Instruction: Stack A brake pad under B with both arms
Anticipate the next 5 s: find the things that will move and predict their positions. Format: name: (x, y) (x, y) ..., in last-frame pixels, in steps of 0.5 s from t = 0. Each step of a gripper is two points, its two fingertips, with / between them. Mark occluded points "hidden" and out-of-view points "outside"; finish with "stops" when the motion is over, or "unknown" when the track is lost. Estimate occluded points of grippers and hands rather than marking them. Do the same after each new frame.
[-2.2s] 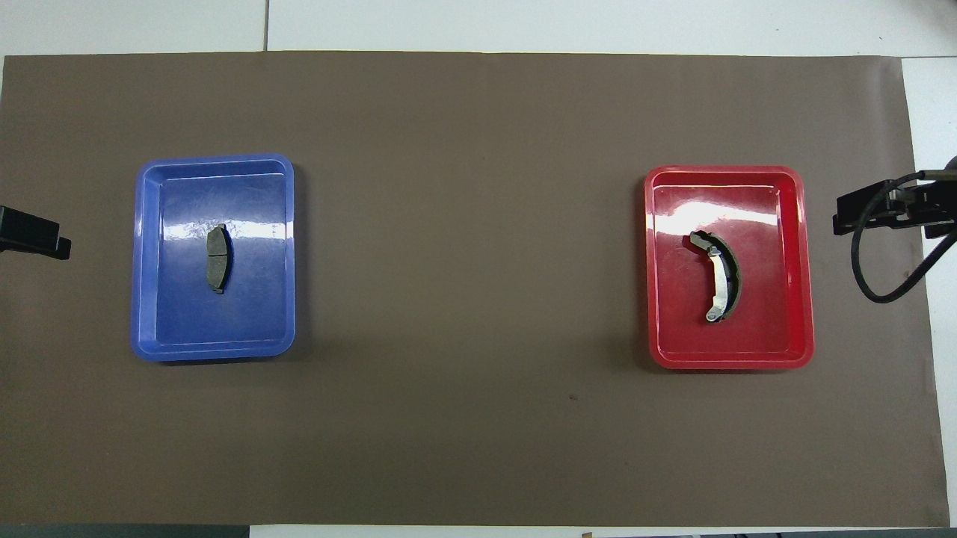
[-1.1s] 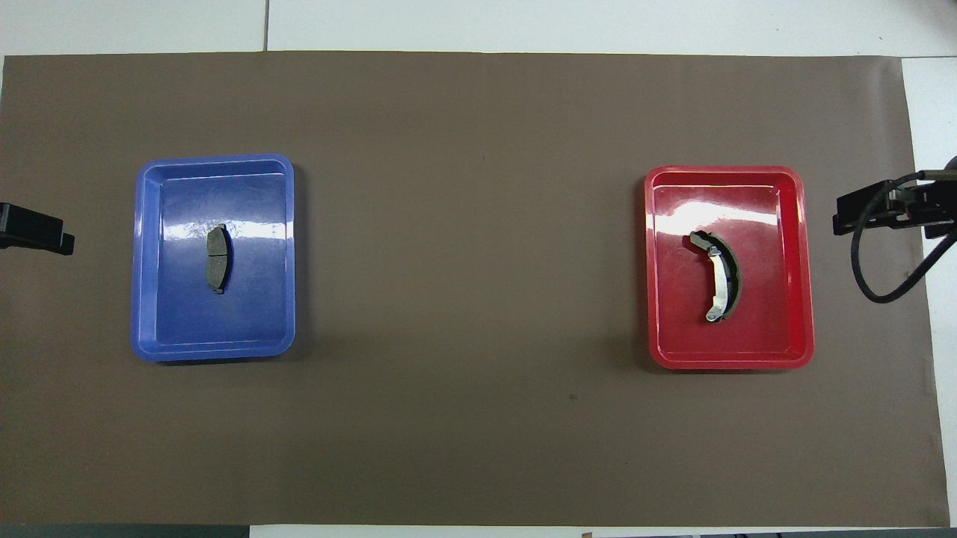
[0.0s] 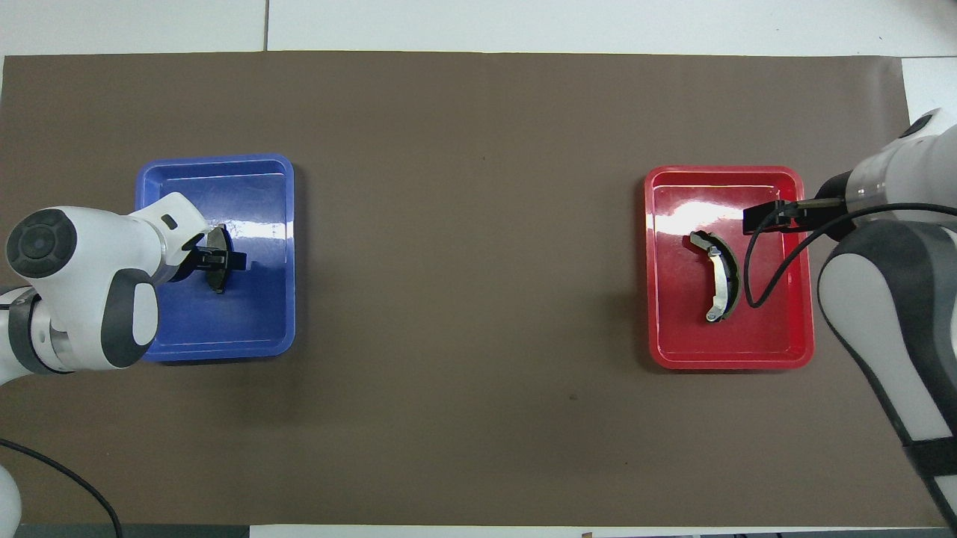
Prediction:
small dark brake pad: (218, 259) (218, 259) (210, 250) (321, 244) (423, 239) hidden (449, 253) (449, 253) (449, 253) (449, 253) hidden
curved silver and black brake shoe: (718, 275) (718, 275) (718, 275) (718, 275) (718, 274) (720, 266) (693, 244) (580, 236) (493, 244) (460, 257) (452, 254)
robot's left gripper: (230, 255)/(178, 252) (231, 253)/(192, 251) (215, 244)/(193, 243) (323, 215)/(299, 215) (436, 229)/(414, 229) (468, 248)/(432, 246) (413, 212)/(356, 217) (220, 184)/(154, 187) (118, 205)/(44, 204) (83, 218)/(3, 218) (44, 234)/outside
robot's right gripper: (817, 225)/(751, 226) (760, 243)/(704, 247) (751, 257)/(700, 262) (747, 262)/(697, 267) (734, 266)/(705, 269) (736, 256)/(713, 258) (712, 233)/(688, 235) (585, 227)/(561, 228) (511, 230)/(488, 232) (486, 248)/(464, 252) (472, 244)/(450, 247)

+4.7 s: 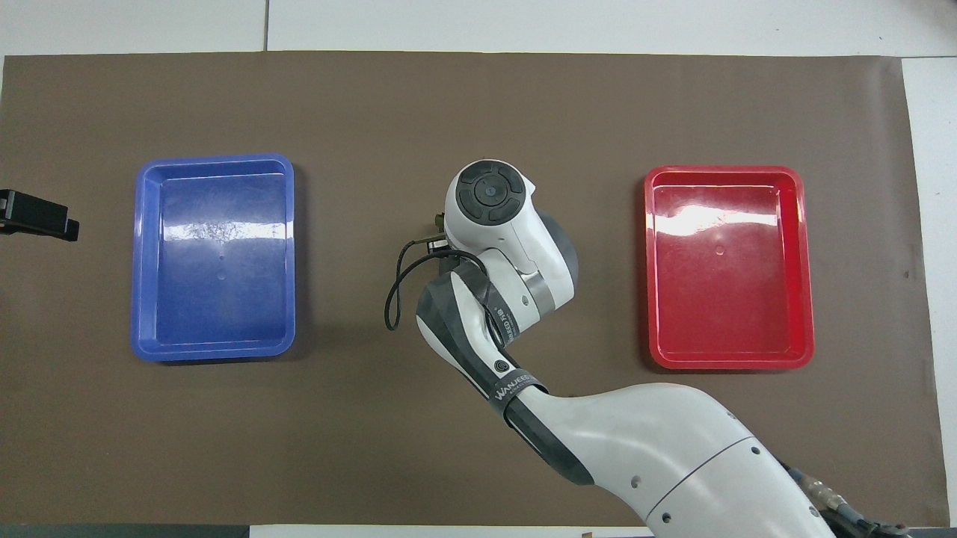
robot's left gripper: (63, 226)/outside (46, 237)/outside stops
robot's right gripper: (481, 247)/(459, 251) (471, 242)/(448, 244) (469, 240)/(447, 242) (470, 242)/(448, 244) (480, 243)/(439, 247) (527, 201)/(471, 202) (690, 164)/(625, 150) (818, 196)/(746, 181) (906, 238)/(828, 225) (925, 240)/(843, 227) (929, 241)/(846, 227)

